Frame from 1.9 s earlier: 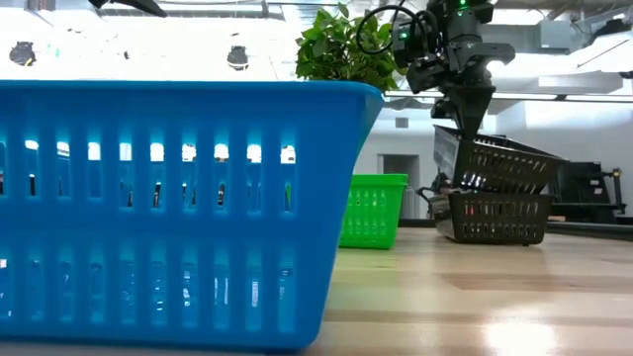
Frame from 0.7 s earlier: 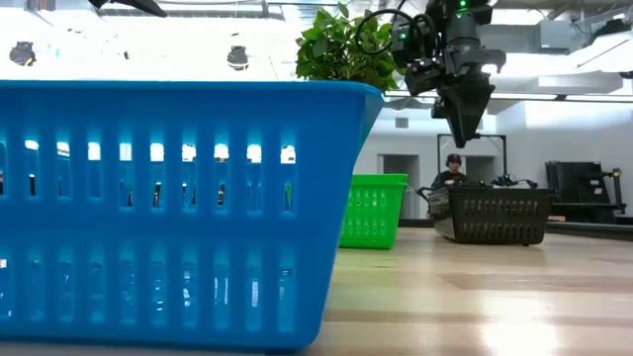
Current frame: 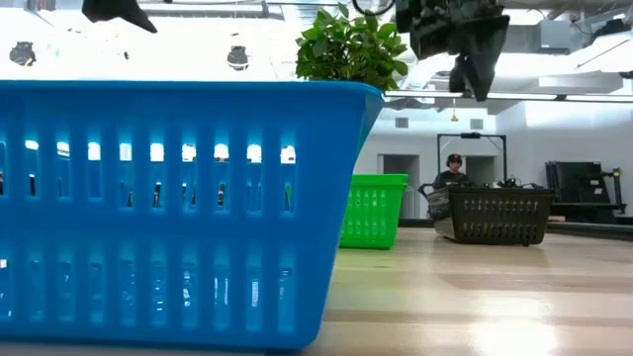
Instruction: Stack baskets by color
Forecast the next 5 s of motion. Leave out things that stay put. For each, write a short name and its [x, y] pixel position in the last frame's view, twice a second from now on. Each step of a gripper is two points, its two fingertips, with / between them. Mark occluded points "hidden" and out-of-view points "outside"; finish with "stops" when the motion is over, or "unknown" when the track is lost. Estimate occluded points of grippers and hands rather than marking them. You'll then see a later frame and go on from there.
blue plastic basket: [163, 212] [163, 212] [163, 212] [163, 212] [163, 212] [163, 212] [163, 212] [163, 212] [184, 212] [204, 212] [244, 165]
robot's left gripper: [156, 33]/[169, 5] [154, 39]/[165, 12] [152, 35]/[163, 7] [146, 32]/[150, 1] [139, 29]/outside [140, 29]/outside stops
robot's right gripper: [488, 82]/[484, 101] [496, 56]/[487, 80] outside/[403, 35] [303, 59]/[312, 91] [307, 61]/[314, 90] [306, 69]/[313, 94] [287, 67]/[301, 100] [273, 148]/[286, 166] [291, 189]/[301, 200] [314, 208]/[315, 211] [311, 169]/[311, 170]

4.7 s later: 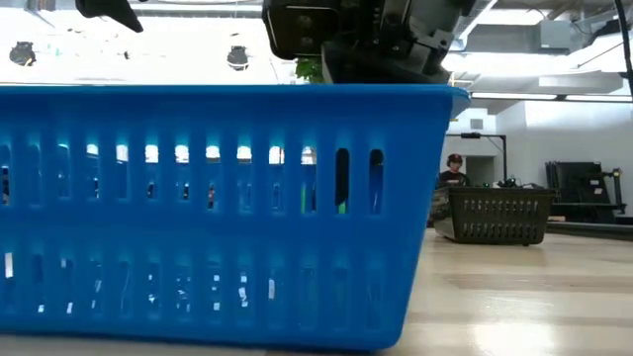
blue plastic basket: [213, 213] [265, 133] [317, 54] [328, 90] [310, 134] [294, 148] [252, 131] [290, 151] [298, 165] stops
robot's right gripper: [318, 210]/[319, 211] [303, 104]/[304, 106] [353, 40]/[354, 41] [349, 91]/[350, 92] [328, 137]/[332, 140] [319, 149]/[323, 152] [285, 135]/[288, 137] [310, 148]/[313, 151] [321, 155]/[330, 161] [317, 153]/[332, 162] [328, 157]/[344, 165]

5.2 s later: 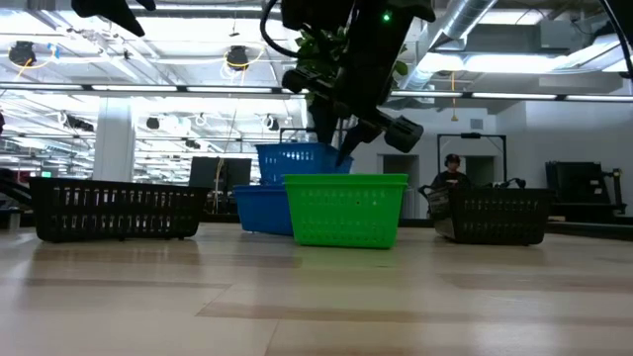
blue plastic basket: [304, 165] [295, 168] [289, 171] [288, 172] [288, 172] [288, 172] [290, 172] [294, 171] [301, 170] [300, 169] [304, 172]
blue plastic basket: [288, 210] [288, 210] [287, 210] [287, 210] [287, 210] [287, 210] [288, 209] [292, 209] [300, 210] stops
robot's right gripper: [322, 154]/[337, 164] [309, 150]/[324, 161] [287, 139]/[301, 151] [285, 125]/[301, 131] [292, 110]/[297, 107] [307, 131]/[302, 127] [318, 154]/[308, 149] [321, 161]/[314, 157] [317, 159]/[316, 158] stops

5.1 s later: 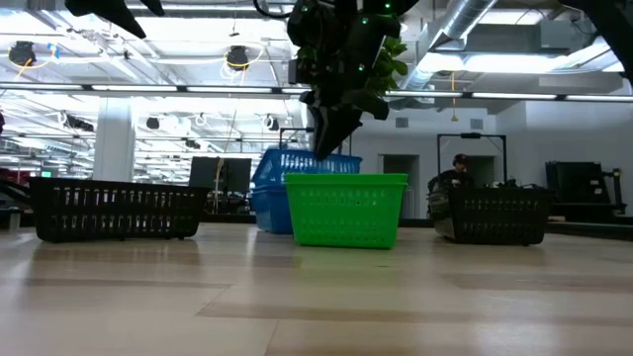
blue plastic basket: [305, 173] [305, 174] [304, 194] [304, 202] stops
black plastic basket: [118, 210] [118, 210] [118, 210] [118, 210] [118, 210] [122, 210] [147, 211] stops
robot's left gripper: [145, 38]/[161, 18] [145, 38]/[161, 18] [145, 38]/[161, 18] [131, 46]/[149, 26] [77, 150]/[96, 143] [84, 191]/[105, 172] [154, 129]/[172, 80] [96, 66]/outside outside [110, 14]/outside [122, 22]/outside
robot's right gripper: [318, 160]/[314, 158] [321, 161]/[314, 157] [323, 187]/[322, 187] [312, 142]/[309, 139] [309, 51]/[310, 55] outside outside outside [177, 66]/[199, 83] [198, 103]/[202, 105] [199, 181]/[193, 173]

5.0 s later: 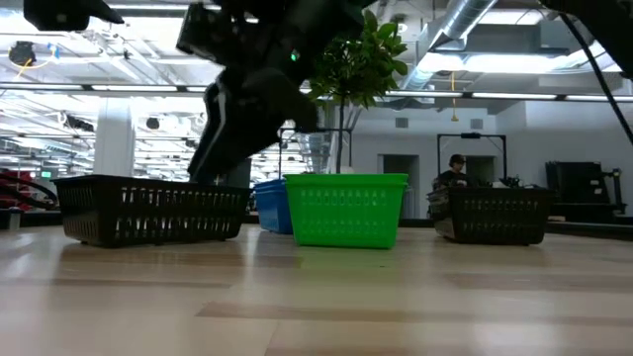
black plastic basket: [151, 211] [152, 211] [177, 211] [237, 149] [297, 87] [357, 25] [411, 76] [446, 119] [466, 144] [455, 123] [451, 100]
robot's left gripper: [122, 22]/outside [127, 24]/outside [125, 31]/outside [128, 36]/outside [133, 37]/outside [143, 37]/outside [147, 37]/[164, 0] [148, 36]/[163, 0] [147, 36]/outside [145, 37]/[157, 1] [143, 41]/[156, 6]
robot's right gripper: [199, 181]/[193, 173] [208, 197]/[204, 192] [210, 195]/[209, 194] [186, 106]/[185, 106] [254, 27]/[254, 27] outside [401, 55]/[402, 55] [442, 111]/[442, 111] [433, 120]/[434, 120] [436, 103]/[437, 103] [457, 55]/[456, 55]

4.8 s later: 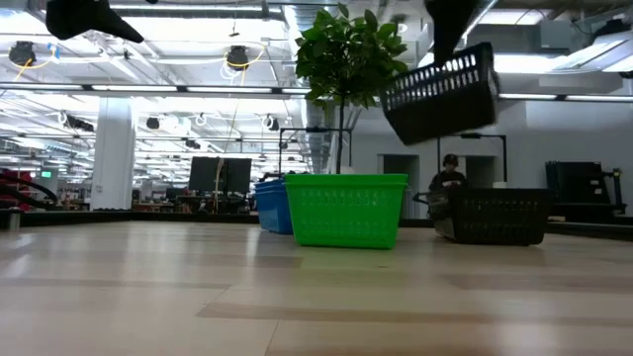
black plastic basket: [441, 95] [465, 108] [489, 120] [493, 120] [493, 117] [488, 116] [477, 117] [489, 98] [491, 122] [488, 122] [500, 145]
robot's left gripper: [143, 41]/[155, 6] [148, 39]/[162, 7] [152, 40]/[169, 10] [151, 48]/[170, 23] [151, 51]/[171, 26] [151, 51]/[170, 26] [148, 47]/[166, 20] [151, 38]/[170, 13] stops
robot's right gripper: [440, 68]/[440, 68] [522, 67]/[520, 66] [536, 91]/[535, 91] [549, 90]/[549, 90] [543, 81]/[543, 81] [536, 80]/[536, 80] [525, 81]/[525, 81] [533, 63]/[533, 63] [534, 91]/[534, 91] [530, 93]/[530, 93] [533, 117]/[533, 117]

